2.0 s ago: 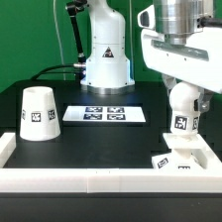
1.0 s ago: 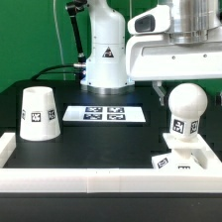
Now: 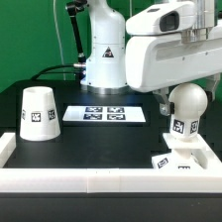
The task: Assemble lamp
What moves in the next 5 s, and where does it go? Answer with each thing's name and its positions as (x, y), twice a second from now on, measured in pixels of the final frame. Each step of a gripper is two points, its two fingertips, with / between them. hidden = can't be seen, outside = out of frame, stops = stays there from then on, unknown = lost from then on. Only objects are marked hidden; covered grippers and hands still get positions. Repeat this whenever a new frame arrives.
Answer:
gripper: (171, 112)/(203, 102) (178, 114)/(194, 103) (184, 120)/(189, 108) (183, 118)/(189, 109) (172, 116)/(197, 110) (166, 114)/(199, 112) (164, 111)/(200, 114) (167, 109)/(198, 117) (166, 109)/(207, 116) (164, 113)/(208, 113) (166, 115)/(203, 110)

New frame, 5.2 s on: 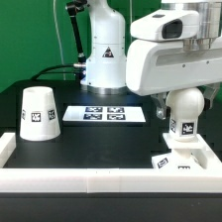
gripper: (167, 116)/(201, 109) (176, 118)/(191, 106) (185, 118)/(182, 105) (184, 118)/(176, 107) (177, 117)/(182, 107) (170, 115)/(192, 109) (167, 114)/(198, 111) (165, 111)/(201, 113) (168, 109)/(201, 115) (178, 107)/(201, 117) (175, 107)/(206, 117)

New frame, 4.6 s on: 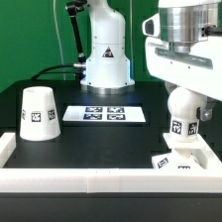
white lamp bulb: (186, 112) (186, 112) (186, 112) (187, 112) (185, 112) (182, 113) (179, 113) stops
white lamp base: (181, 158) (181, 158) (181, 158) (181, 158) (181, 158) (179, 158) (176, 157) (176, 157) stops
gripper: (179, 107)/(201, 117) (175, 107)/(208, 116) (172, 106)/(216, 108) (169, 110)/(213, 107) (169, 115)/(201, 106) (171, 116)/(191, 106) (181, 118)/(182, 107) (187, 121)/(174, 110) (180, 120)/(172, 111) (172, 120)/(177, 111) (166, 118)/(184, 112)

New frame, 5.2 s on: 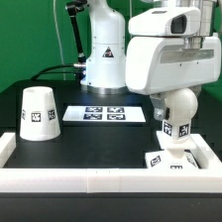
white lamp bulb: (178, 113) (179, 111) (177, 111) (182, 112) (185, 113) (186, 113) (188, 113) (186, 112) (184, 112) stops
white lamp base: (174, 156) (180, 155) (181, 154) (181, 157) (181, 158) (181, 157) (182, 157) (181, 157) (180, 158) stops
gripper: (164, 118)/(186, 112) (159, 113)/(193, 112) (157, 112)/(194, 113) (166, 110)/(198, 117) (174, 110)/(197, 119) (182, 109)/(195, 120) (185, 108)/(197, 121) (186, 99)/(208, 112) (182, 86)/(211, 96) (181, 86)/(211, 96) (161, 91)/(196, 99)

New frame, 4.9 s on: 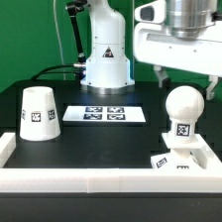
white lamp bulb: (184, 112) (176, 112) (170, 112) stops
white lamp base: (180, 158) (172, 158) (166, 158) stops
gripper: (165, 90)/(201, 98) (151, 92)/(185, 100) (110, 95)/(147, 97) (84, 95)/(120, 97) (47, 87)/(82, 89) (39, 83)/(73, 84) (40, 83)/(74, 84) (39, 84)/(71, 84) (38, 90)/(70, 92) (39, 96)/(69, 98) (49, 97)/(59, 98)

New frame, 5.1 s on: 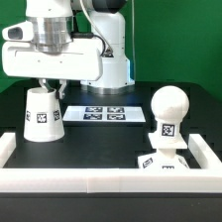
white lamp base: (166, 158) (166, 158) (166, 158) (166, 158) (166, 158) (166, 158) (166, 158) (165, 158) (165, 158) (164, 157) (151, 154)
white lamp shade: (43, 116) (45, 112) (64, 102) (86, 85) (93, 79) (116, 62) (150, 47) (161, 59) (165, 79) (167, 100) (153, 108)
gripper: (52, 97)/(56, 98) (53, 97)/(55, 97) (78, 87)/(80, 87) (109, 64)/(112, 64) (109, 59)/(112, 59) (132, 41)/(134, 41) (168, 22)/(171, 22) (193, 33)/(196, 33) (193, 56)/(196, 56) (189, 79)/(192, 79) (176, 88)/(192, 88)

